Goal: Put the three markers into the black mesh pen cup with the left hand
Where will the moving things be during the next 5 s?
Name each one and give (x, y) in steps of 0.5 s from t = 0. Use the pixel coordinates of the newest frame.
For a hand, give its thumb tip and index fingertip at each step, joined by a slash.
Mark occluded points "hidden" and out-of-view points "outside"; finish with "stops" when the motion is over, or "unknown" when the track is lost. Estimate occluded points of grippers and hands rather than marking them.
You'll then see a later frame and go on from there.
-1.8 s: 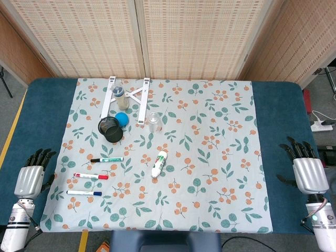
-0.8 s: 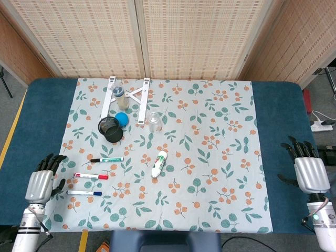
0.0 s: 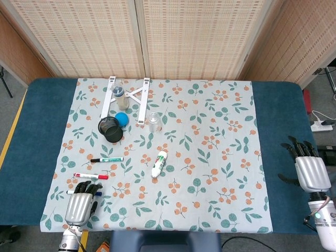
white marker with blue cap: (84, 193) (84, 193) (84, 193) (84, 193) (84, 195) (83, 196) (81, 193) (69, 174) (85, 137) (98, 128) (108, 121)
left robot hand: (96, 202)/(102, 186) (95, 199)/(102, 185) (93, 197)/(99, 185) (92, 196)/(97, 186) (92, 196)/(96, 187) (92, 195)/(94, 188) (89, 195)/(93, 190) (78, 176)/(81, 172) (92, 140)/(93, 135) (103, 129)/(105, 121) (111, 122)/(114, 111)
right robot hand: (278, 174)/(281, 144) (278, 174)/(281, 144) (278, 174)/(281, 144) (279, 174)/(281, 145) (279, 174)/(282, 145) (280, 173)/(283, 144) (280, 173)/(283, 144) (279, 174)/(282, 144) (283, 172)/(288, 143) (285, 171)/(291, 142) (287, 170)/(293, 141)

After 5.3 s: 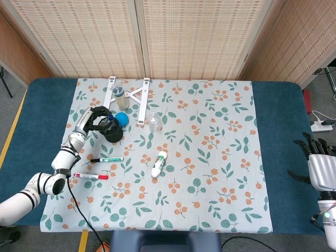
white marker with red cap: (91, 176) (91, 176) (91, 176) (91, 176) (91, 176) (91, 176) (91, 176) (91, 176) (91, 176) (89, 175) (86, 169)
left robot hand: (109, 125)/(112, 115) (106, 127)/(111, 116) (104, 125)/(111, 110) (100, 151)/(104, 138) (95, 178)/(100, 168) (105, 179)/(110, 170) (102, 179)/(107, 172) (100, 178)/(104, 172) (97, 178)/(101, 174) (96, 177)/(99, 173) (92, 172)/(95, 168)

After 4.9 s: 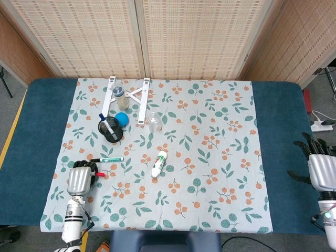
white marker with red cap: (87, 173) (79, 153) (100, 125) (104, 119) (110, 126) (112, 131) stops
left robot hand: (94, 176)/(97, 172) (84, 156)/(86, 151) (103, 127)/(106, 118) (105, 117)/(106, 109) (108, 124)/(112, 113) (106, 135)/(111, 124) (100, 157)/(104, 150) (104, 165)/(107, 159) (111, 163)/(115, 156) (115, 162)/(119, 154) (114, 161)/(117, 155)

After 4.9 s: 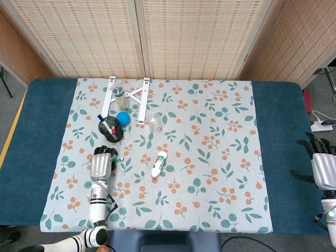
green marker with black cap: (107, 160) (107, 159) (106, 159) (101, 159) (91, 143) (100, 121) (106, 118) (109, 121) (111, 121) (113, 119) (113, 120)
left robot hand: (114, 161)/(118, 155) (113, 161)/(116, 156) (112, 161)/(115, 156) (107, 161)/(110, 156) (95, 144)/(95, 137) (101, 121)/(100, 112) (106, 117)/(105, 107) (109, 119)/(110, 108) (108, 120)/(111, 109) (107, 124)/(111, 115) (72, 144)/(78, 127)

